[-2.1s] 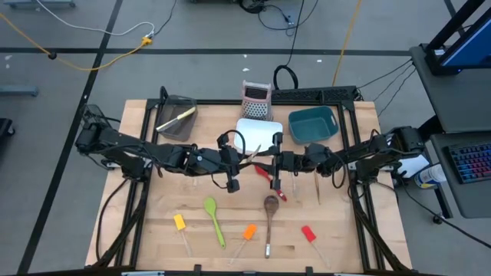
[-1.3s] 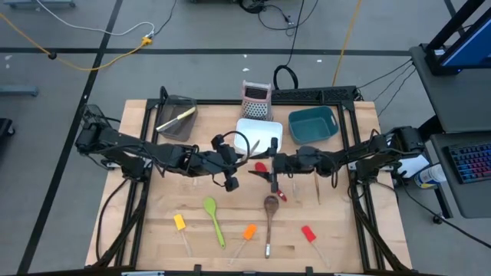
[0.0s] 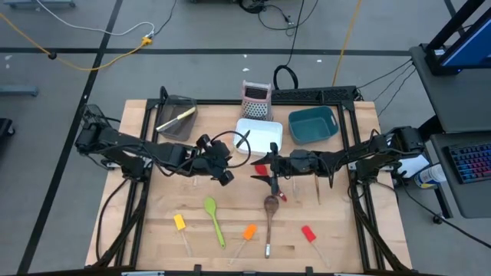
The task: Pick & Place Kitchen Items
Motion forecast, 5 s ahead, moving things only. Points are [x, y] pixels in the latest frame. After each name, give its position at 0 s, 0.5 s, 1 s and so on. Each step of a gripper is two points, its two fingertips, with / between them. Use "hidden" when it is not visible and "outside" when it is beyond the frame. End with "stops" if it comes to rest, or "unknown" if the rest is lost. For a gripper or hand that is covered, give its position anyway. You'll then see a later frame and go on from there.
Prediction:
knife with cream handle: [237, 146] [229, 136] [223, 133] [217, 129] [211, 128] [205, 122] [198, 117] [186, 119] [178, 121] [171, 123] [169, 126]
robot's left gripper: [230, 152]/[232, 155] [220, 145]/[223, 147] [213, 139]/[215, 142] [207, 137]/[209, 140] [201, 138]/[203, 140] [192, 132]/[194, 134] [183, 129]/[186, 131] [175, 128]/[178, 130] [165, 130]/[168, 132] [158, 135]/[161, 137] [158, 138]/[161, 140]

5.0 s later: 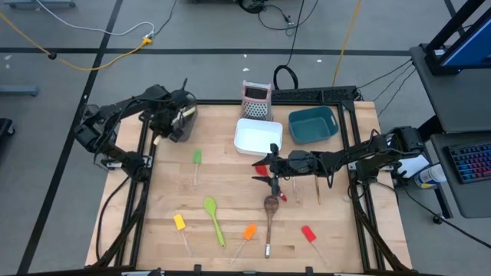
knife with cream handle: [169, 126] [172, 124] [176, 121] stops
robot's left gripper: [158, 138]/[161, 140] [160, 135]/[163, 136] [167, 132]/[169, 133] [172, 132]/[175, 133] [168, 132]/[171, 133] [164, 129]/[168, 131] [165, 127]/[169, 129] [166, 125]/[171, 127] [167, 126]/[172, 128] [172, 127]/[176, 130] [168, 123]/[172, 126]

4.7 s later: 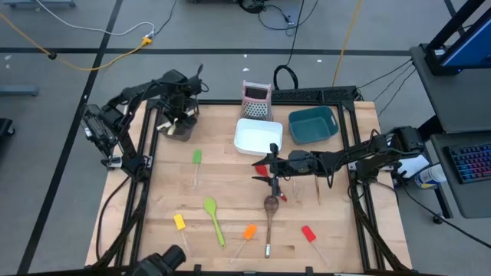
robot's left gripper: [171, 126]/[175, 129] [171, 123]/[174, 127] [178, 127]/[181, 132] [185, 136]/[187, 141] [188, 149]/[190, 154] [193, 155]/[196, 160] [195, 165]/[198, 170] [207, 174]/[209, 180] stops
robot's right gripper: [252, 176]/[252, 165] [252, 176]/[252, 165] [252, 176]/[252, 165] [252, 176]/[252, 165] [253, 177]/[253, 166] [253, 177]/[253, 166] [254, 178]/[255, 167] [262, 175]/[263, 165] [267, 180]/[269, 171] stops

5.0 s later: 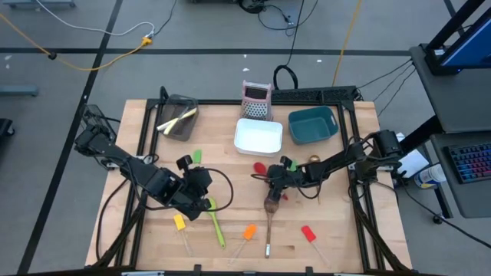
red spoon: [270, 180] [270, 177] [270, 176] [269, 177] [265, 176] [264, 163] [264, 154] [266, 151] [267, 148] [267, 141] [266, 135]
robot's left gripper: [209, 175]/[212, 181] [209, 175]/[212, 181] [210, 175]/[212, 181] [210, 175]/[212, 181] [210, 175]/[212, 181] [210, 174]/[213, 180] [216, 173]/[219, 180] [225, 177]/[227, 183] [223, 174]/[225, 180] [224, 168]/[225, 174] [226, 164]/[227, 171]
robot's right gripper: [268, 178]/[270, 172] [269, 175]/[269, 174] [266, 177]/[267, 176] [263, 179]/[263, 178] [259, 178]/[259, 177] [257, 167]/[257, 166] [257, 153]/[257, 152] [258, 153]/[258, 151] [257, 156]/[258, 154] [261, 142]/[261, 141] [262, 135]/[262, 134]

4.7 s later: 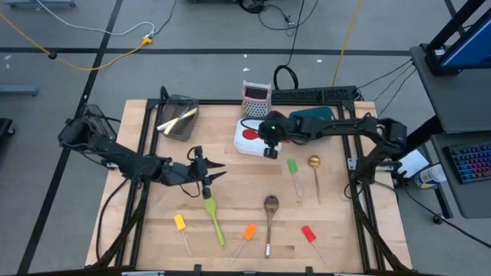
robot's left gripper: [226, 166]/[227, 172] [226, 166]/[227, 172] [225, 166]/[227, 172] [223, 162]/[225, 168] [220, 157]/[223, 163] [219, 157]/[222, 162] [219, 157]/[222, 162] [219, 157]/[222, 162] [220, 160]/[223, 165] stops
robot's right gripper: [261, 137]/[261, 136] [260, 135]/[260, 134] [259, 137]/[259, 135] [258, 139]/[259, 133] [255, 142]/[256, 134] [252, 159]/[252, 150] [252, 183]/[251, 172] [256, 199]/[254, 188] [264, 214]/[260, 204] [271, 229]/[264, 219] [274, 236]/[266, 227]

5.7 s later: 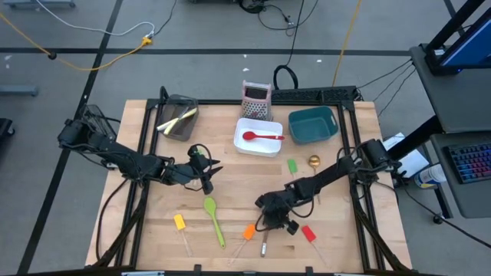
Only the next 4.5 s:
dark wooden spoon: [269, 223] [270, 215] [272, 203] [271, 186] [266, 169] [260, 152] [259, 141] [259, 136] [259, 137] [258, 141]
robot's right gripper: [269, 225]/[264, 220] [269, 221]/[268, 221] [270, 210]/[269, 209] [265, 186]/[265, 185] [259, 167]/[259, 166] [251, 149]/[251, 148] [251, 137]/[251, 135] [248, 135]/[249, 133] [250, 134]/[251, 133] [250, 138]/[250, 137]

